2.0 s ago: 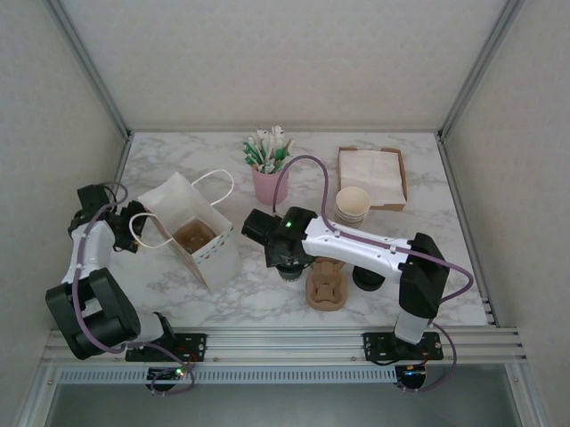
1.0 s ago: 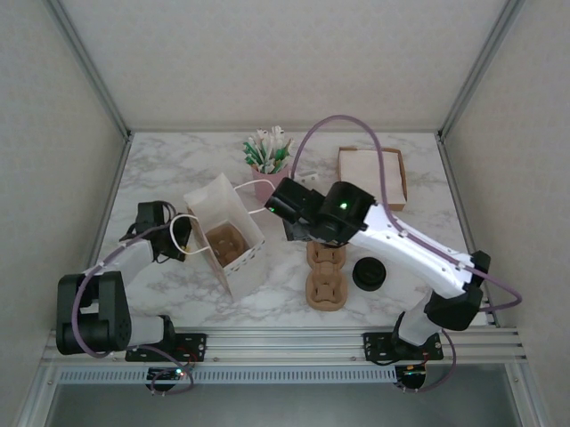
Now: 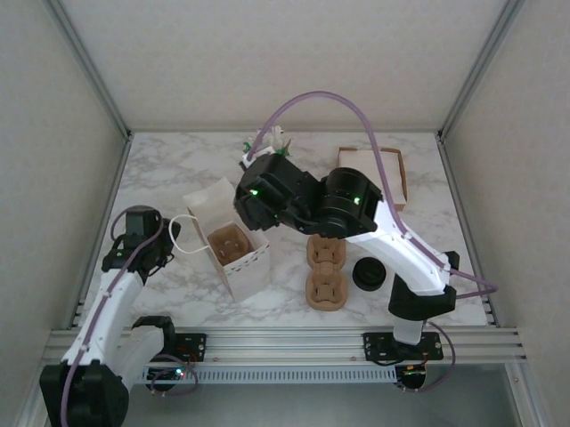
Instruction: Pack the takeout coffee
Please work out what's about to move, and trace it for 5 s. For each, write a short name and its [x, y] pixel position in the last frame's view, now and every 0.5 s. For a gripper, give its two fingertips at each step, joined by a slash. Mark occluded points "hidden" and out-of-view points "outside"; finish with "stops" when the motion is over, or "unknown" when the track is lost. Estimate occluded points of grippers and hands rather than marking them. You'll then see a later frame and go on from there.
printed paper bag: [230, 239] [230, 239] [235, 239] [256, 237] stops
brown pulp cup carrier: [232, 248] [232, 248] [237, 248] [260, 246] stops
robot's left gripper: [163, 248]/[172, 228] [180, 263]/[186, 252] [209, 287]/[216, 279] [240, 285]/[248, 277] [226, 263]/[238, 252] [183, 245]/[202, 234] [165, 205]/[188, 193] [204, 198]/[223, 192] [210, 200]/[229, 195] [211, 204]/[230, 199] [209, 203]/[226, 200]
robot's right gripper: [248, 203]/[274, 189] [233, 213]/[258, 197] [224, 222]/[247, 205] [235, 220]/[258, 203] [253, 220]/[274, 203] [259, 222]/[274, 201] [253, 222]/[265, 201] [252, 221]/[264, 202] [252, 220]/[264, 201] [254, 226]/[265, 207] [256, 231]/[268, 212]

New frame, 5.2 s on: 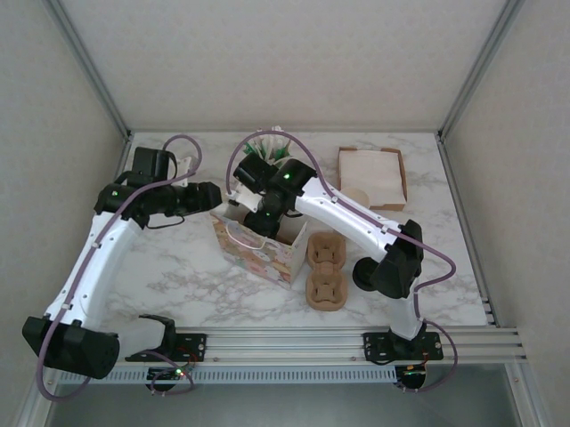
black lidded coffee cup: [257, 224] [256, 224] [255, 223] [252, 223] [248, 223] [247, 223] [247, 221] [246, 209] [249, 187] [248, 183] [247, 181]
robot's left gripper: [206, 203]/[223, 200] [202, 203]/[220, 199] [177, 192]/[190, 182] [188, 215]/[196, 206] [212, 224]/[220, 217] [212, 227]/[220, 220] [210, 229]/[219, 222] [184, 194]/[204, 183] [184, 176]/[213, 183] [209, 174]/[233, 205] [229, 172]/[247, 207]
robot's right gripper: [257, 231]/[268, 213] [256, 233]/[267, 215] [252, 233]/[264, 215] [248, 233]/[260, 215] [243, 232]/[254, 215] [239, 231]/[251, 214] [240, 230]/[252, 213] [242, 213]/[257, 197] [245, 189]/[264, 173] [249, 184]/[269, 167] [246, 184]/[266, 167]

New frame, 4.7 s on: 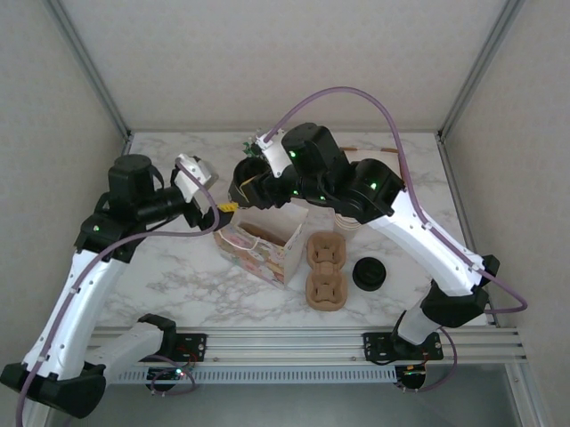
black lidded coffee cup: [248, 182] [247, 180] [246, 177] [245, 176] [244, 178] [243, 182] [242, 184] [241, 187] [241, 189] stops
robot's left gripper: [218, 171]/[239, 205] [234, 174]/[251, 209] [241, 175]/[253, 203] [241, 176]/[253, 202] [239, 181]/[251, 208] [237, 183]/[247, 211] [237, 183]/[247, 210] [236, 185]/[245, 212] [237, 187]/[246, 215] stops
robot's right gripper: [247, 185]/[267, 169] [242, 184]/[262, 168] [241, 181]/[262, 165] [240, 180]/[260, 165] [239, 182]/[262, 167] [242, 181]/[277, 162] [255, 192]/[286, 177] [257, 187]/[282, 166] [247, 194]/[272, 176] [245, 195]/[269, 180] [245, 196]/[266, 184]

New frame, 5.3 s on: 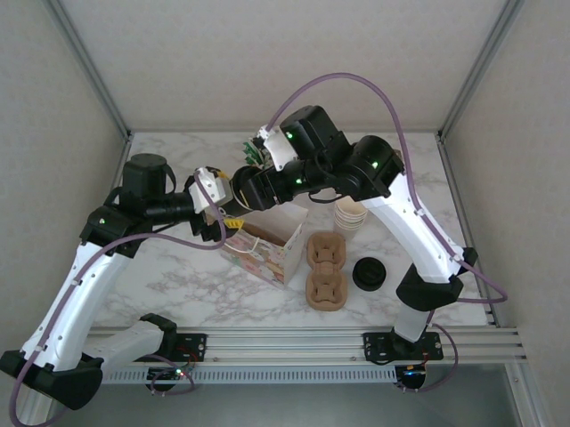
black lidded coffee cup: [240, 192] [252, 192] [252, 201] [253, 210] [253, 214] [254, 218] [253, 226] stops
robot's left gripper: [235, 186]/[246, 221] [213, 169]/[236, 208] [166, 161]/[196, 157] [187, 177]/[208, 169] [192, 187]/[212, 180] [187, 192]/[206, 184] [186, 193]/[203, 183] [198, 208]/[211, 198] [207, 216]/[220, 206] [211, 222]/[225, 213] [211, 225]/[225, 216]
robot's right gripper: [247, 194]/[268, 182] [262, 191]/[283, 178] [256, 208]/[271, 190] [254, 218]/[266, 200] [254, 222]/[265, 203] [253, 224]/[264, 206] [253, 234]/[263, 216] [253, 234]/[264, 216] [252, 237]/[262, 219] stops

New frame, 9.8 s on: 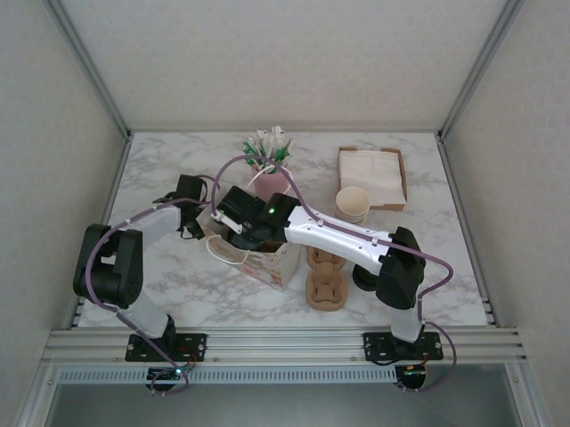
robot's left gripper: [213, 230]/[228, 222] [212, 231]/[227, 223] [209, 232]/[223, 224] [196, 222]/[207, 215] [198, 230]/[209, 223] [199, 231]/[210, 224] [199, 232]/[210, 224] [199, 231]/[210, 224] [199, 228]/[210, 221] [195, 212]/[207, 204] [197, 193]/[211, 187]
robot's right gripper: [241, 245]/[253, 227] [242, 240]/[254, 223] [242, 238]/[254, 221] [238, 233]/[250, 215] [240, 240]/[251, 224] [243, 243]/[253, 226] [244, 248]/[255, 231] [238, 242]/[257, 217] [230, 220]/[254, 195] [274, 132]/[301, 123] [270, 132]/[290, 127]

